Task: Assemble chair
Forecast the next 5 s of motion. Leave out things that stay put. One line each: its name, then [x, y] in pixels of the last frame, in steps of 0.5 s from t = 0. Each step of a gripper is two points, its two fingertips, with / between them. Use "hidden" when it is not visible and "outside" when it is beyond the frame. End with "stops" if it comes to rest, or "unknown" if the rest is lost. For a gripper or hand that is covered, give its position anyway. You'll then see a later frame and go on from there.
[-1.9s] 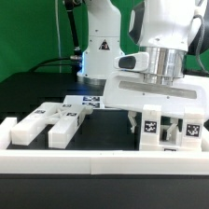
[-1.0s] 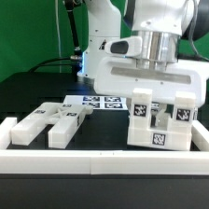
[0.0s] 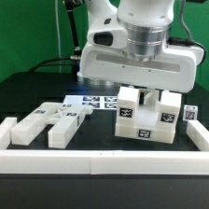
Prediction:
white chair seat with legs: [148, 113] [138, 115] [133, 115] [132, 114] stops
gripper: [126, 100]/[139, 102] [118, 96]/[131, 99] [111, 89]/[124, 91] [102, 90]/[124, 93] [93, 92]/[125, 96] [85, 93]/[118, 98] [79, 94]/[113, 99] [76, 93]/[111, 97] [74, 99]/[109, 103] [60, 106]/[95, 108] [53, 109]/[88, 111]

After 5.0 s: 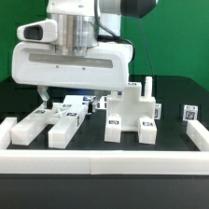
white chair backrest: [52, 121] [52, 121] [52, 121] [52, 121] [52, 121] [52, 121] [52, 121] [52, 121] [50, 118] [49, 114] [50, 96]
gripper: [53, 109]/[88, 111] [45, 114]/[80, 117] [45, 116]/[80, 119] [41, 121]/[75, 124] [45, 127]/[79, 129] [48, 130]/[82, 133] [49, 133]/[83, 136] [51, 133]/[76, 135] [55, 133]/[70, 135] [55, 129]/[70, 130] [56, 105]/[72, 106]

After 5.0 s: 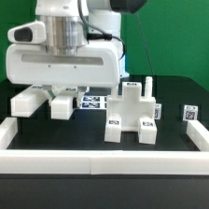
white chair backrest: [50, 96] [66, 65] [84, 64] [102, 63] [117, 63] [125, 64] [125, 67] [126, 69] [127, 69] [129, 70] [132, 70]
gripper: [56, 105]/[72, 106] [72, 72]/[88, 72] [72, 75]/[88, 75] [116, 67]/[132, 66] [125, 68]/[141, 68] [137, 70]/[153, 69] [135, 74]/[151, 74] [136, 76]/[151, 76] [136, 76]/[152, 76] [139, 75]/[154, 75] [139, 76]/[155, 76]

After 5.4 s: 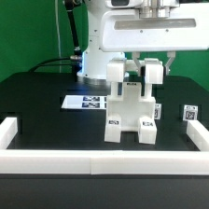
white chair seat with legs: [131, 113] [131, 113] [130, 113] [128, 112] [126, 112] [124, 113] [121, 113] [120, 115] [119, 116] stops
white chair backrest: [135, 69] [134, 69] [132, 69] [130, 71] [128, 77] [125, 82] [122, 88] [121, 90] [120, 91] stops
gripper: [145, 75]/[160, 75] [145, 75]/[160, 75] [144, 75]/[160, 75] [141, 76]/[156, 76] [139, 84]/[154, 84] [135, 92]/[150, 92] [132, 97]/[147, 98] [131, 99]/[146, 100] [128, 100]/[148, 101] [121, 100]/[155, 101] [121, 100]/[155, 101]

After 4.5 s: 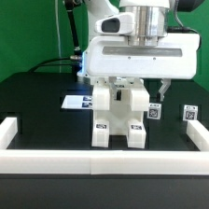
gripper: [121, 100]/[155, 101] [121, 100]/[155, 101] [125, 85]/[160, 85] [136, 69]/[171, 68] [161, 70]/[196, 69] [167, 75]/[200, 74] [177, 83]/[207, 83] [177, 96]/[207, 97] [175, 105]/[204, 107] [175, 112]/[203, 115] [182, 113]/[196, 114]

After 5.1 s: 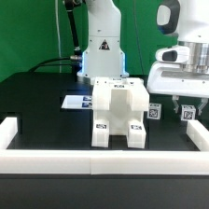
white cube nut with tags: [188, 113] [180, 97] [175, 78] [167, 63] [153, 61] [142, 64] [139, 68] [138, 70] [137, 71] [137, 75] [138, 77]
gripper: [183, 113]/[195, 114] [175, 102]/[188, 102] [168, 72]/[182, 72] [163, 64]/[178, 64] [146, 63]/[160, 62] [135, 64]/[150, 64] [131, 70]/[146, 70] [129, 71]/[143, 71] [129, 72]/[144, 71] [129, 76]/[143, 76] [129, 78]/[144, 78]

